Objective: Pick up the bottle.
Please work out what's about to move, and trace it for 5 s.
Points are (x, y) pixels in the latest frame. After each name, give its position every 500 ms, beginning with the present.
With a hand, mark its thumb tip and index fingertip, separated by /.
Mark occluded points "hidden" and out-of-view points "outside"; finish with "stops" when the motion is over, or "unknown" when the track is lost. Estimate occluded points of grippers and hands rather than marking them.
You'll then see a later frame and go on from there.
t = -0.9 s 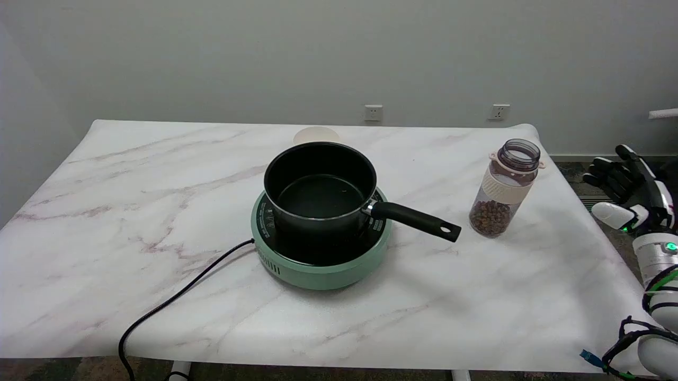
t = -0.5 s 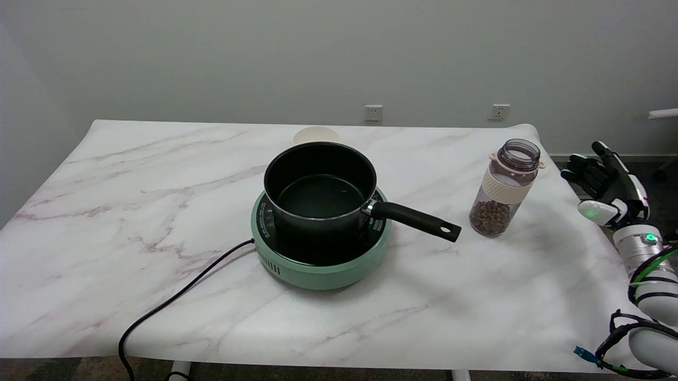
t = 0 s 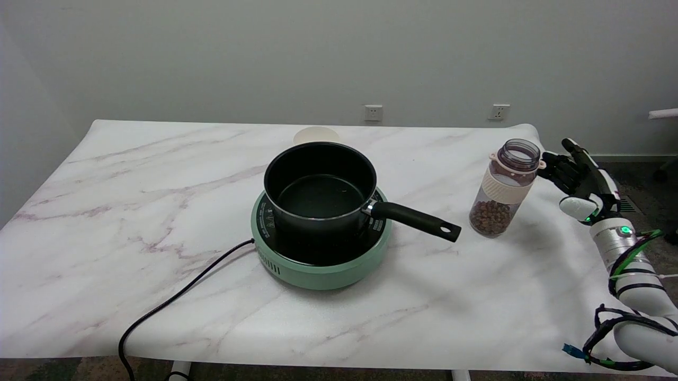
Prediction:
clear bottle with pink band: (504, 188) (504, 188) (504, 188) (504, 188) (504, 187) (504, 186) (507, 186) (511, 184) (510, 172) (499, 147) (490, 127)
robot hand: (563, 204)/(566, 142) (546, 205)/(543, 140) (529, 206)/(519, 139) (511, 201)/(505, 142) (493, 195)/(494, 147) (479, 189)/(485, 151) (480, 187)/(489, 152) (483, 186)/(493, 155) (482, 177)/(491, 147) (470, 156)/(478, 123) (461, 139)/(467, 104)

